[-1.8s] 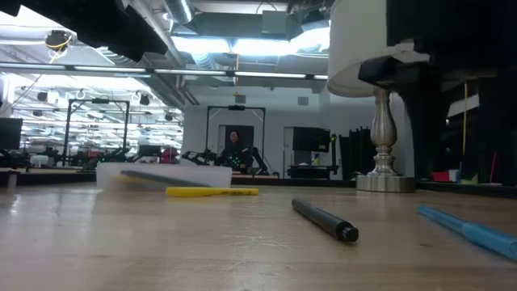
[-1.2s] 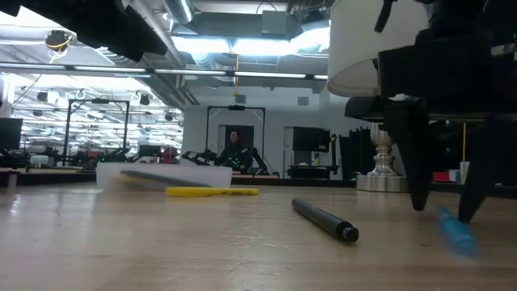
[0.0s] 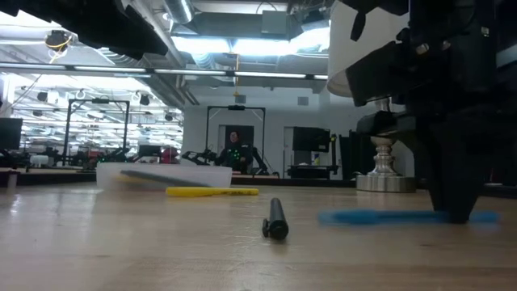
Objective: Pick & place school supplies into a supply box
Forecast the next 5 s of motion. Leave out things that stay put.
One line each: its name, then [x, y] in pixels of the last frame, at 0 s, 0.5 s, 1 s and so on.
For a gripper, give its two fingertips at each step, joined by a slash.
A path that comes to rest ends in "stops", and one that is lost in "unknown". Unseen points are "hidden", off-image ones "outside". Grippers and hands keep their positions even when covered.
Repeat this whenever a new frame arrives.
blue pen: [408, 217] [432, 150] [350, 107] [300, 82] [285, 52] [288, 42] [288, 31] [277, 26] [262, 28] [258, 28] [258, 27]
robot's left gripper: [165, 50]/[164, 49] [165, 49]/[164, 49] [165, 49]/[165, 49] [166, 49]/[165, 49] [172, 44]/[170, 44] [185, 40]/[184, 39] [225, 44]/[227, 37] [253, 38]/[256, 27] [262, 26]/[264, 13] [262, 26]/[264, 14] [263, 22]/[263, 21]
robot's right gripper: [469, 235]/[465, 234] [477, 167]/[473, 167] [376, 138]/[374, 138] [302, 99]/[301, 99] [291, 87]/[291, 87] [289, 72]/[288, 72] [288, 61]/[287, 62] [281, 43]/[280, 44] [256, 51]/[256, 52] [255, 46]/[255, 46] [256, 46]/[255, 47]

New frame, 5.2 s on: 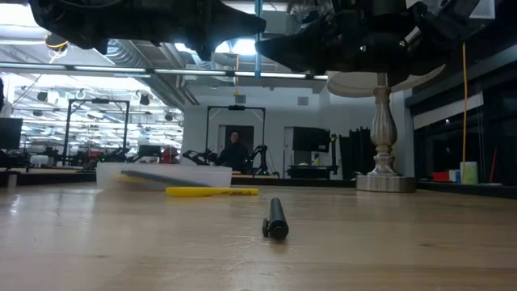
blue pen: [258, 27] [247, 27] [200, 75] [168, 114] [153, 132] [159, 160] [165, 179] stops
robot's left gripper: [263, 24]/[263, 23] [253, 26]/[253, 26] [200, 82]/[201, 82] [171, 117]/[171, 117] [162, 129]/[162, 129] [158, 148]/[158, 148] [159, 158]/[159, 161] [177, 142]/[177, 145] [210, 111]/[210, 111] [219, 136]/[220, 135] [229, 161]/[232, 163]
robot's right gripper: [256, 49]/[255, 50] [261, 40]/[258, 45] [264, 42]/[262, 48] [263, 50]/[263, 50] [263, 51]/[263, 51] [263, 50]/[263, 50] [263, 51]/[263, 51] [264, 54]/[264, 54] stops

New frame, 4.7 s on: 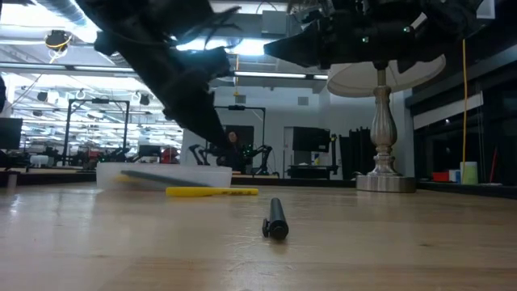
yellow highlighter: [212, 192] [212, 192] [212, 192] [214, 192] [208, 171] [194, 124] [185, 84] [182, 67] [186, 69] [175, 105] [167, 139]
robot's left gripper: [227, 147]/[229, 146] [216, 177]/[219, 180] [207, 194]/[209, 198] [206, 200]/[207, 202] [203, 183]/[203, 184] [195, 120]/[195, 120] [187, 81]/[186, 80] [183, 68]/[182, 67] [187, 69]/[187, 68] [177, 103]/[178, 103] [169, 139]/[169, 139]
robot's right gripper: [263, 50]/[263, 51] [264, 60]/[264, 61] [264, 60]/[264, 60] [264, 60]/[264, 60] [264, 60]/[264, 60] [264, 60]/[264, 60] [264, 60]/[264, 61] [266, 69]/[266, 70] stops

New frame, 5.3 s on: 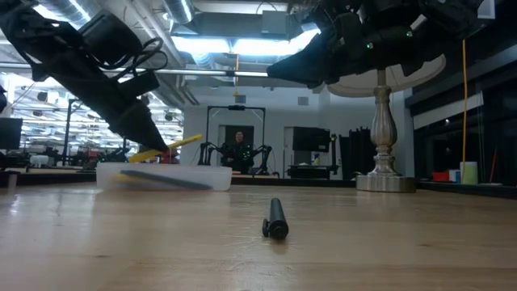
yellow highlighter: [165, 149] [155, 173] [153, 178] stops
robot's left gripper: [166, 149]/[167, 149] [165, 149]/[166, 150] [165, 148]/[167, 150] [170, 130]/[172, 131] [173, 104]/[173, 103] [163, 84]/[163, 84] [151, 65]/[151, 65] stops
robot's right gripper: [268, 72]/[267, 73] [268, 72]/[267, 73] [268, 72]/[267, 73] [268, 76]/[268, 77] [269, 77]/[268, 77] [269, 77]/[268, 78] [281, 60]/[280, 60] [280, 51]/[280, 51] [260, 127]/[259, 126] [289, 164]/[272, 158] [284, 204]/[262, 194]

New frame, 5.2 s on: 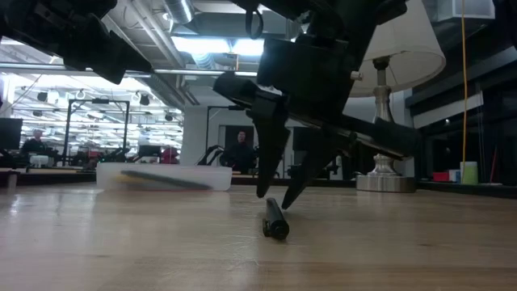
black pen: [275, 218] [275, 218] [284, 218] [255, 212] [244, 196] [247, 172] [249, 148] [240, 104] [233, 56] [231, 24] [230, 17]
robot's left gripper: [150, 66]/[150, 66] [150, 67]/[150, 66] [150, 67]/[150, 66] [150, 67]/[150, 67] [150, 67]/[150, 67] [150, 67]/[150, 66] [147, 85]/[147, 85] [149, 89]/[149, 89] [171, 63]/[170, 60] [193, 26]/[189, 15] [230, 9]/outside
robot's right gripper: [285, 207]/[263, 197] [291, 212]/[268, 203] [297, 211]/[278, 206] [303, 217]/[294, 215] [300, 219]/[291, 217] [297, 203]/[294, 203] [286, 153]/[284, 153] [262, 129]/[260, 129] [240, 73]/[239, 73] [235, 38]/[234, 39] [232, 35]/[232, 36]

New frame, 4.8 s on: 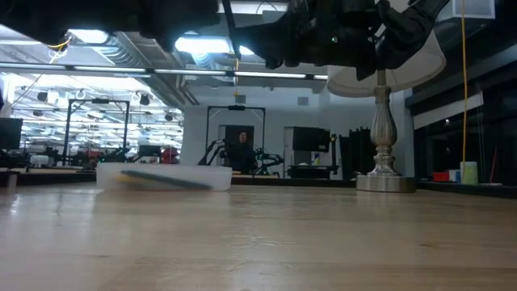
black pen: [230, 16] [230, 18] [230, 19] [219, 31] [180, 71] [162, 118] [153, 136] [153, 136] [156, 151] [159, 167] [162, 179]
robot's left gripper: [217, 17]/[216, 7] [235, 8]/outside [238, 15]/[238, 14] [229, 28]/[229, 27] [189, 73]/[189, 73] [170, 119]/[171, 119] [158, 140]/[158, 141] [157, 139]/[158, 141] [157, 141]/[158, 143] [155, 143]/[156, 146] [155, 145]/[156, 148]
robot's right gripper: [233, 35]/[232, 36] [233, 37]/[232, 38] [233, 39]/[232, 40] [234, 38]/[230, 44] [235, 44]/[231, 49] [235, 52]/[232, 57] [236, 56]/[233, 61] [236, 69]/[234, 73] stops

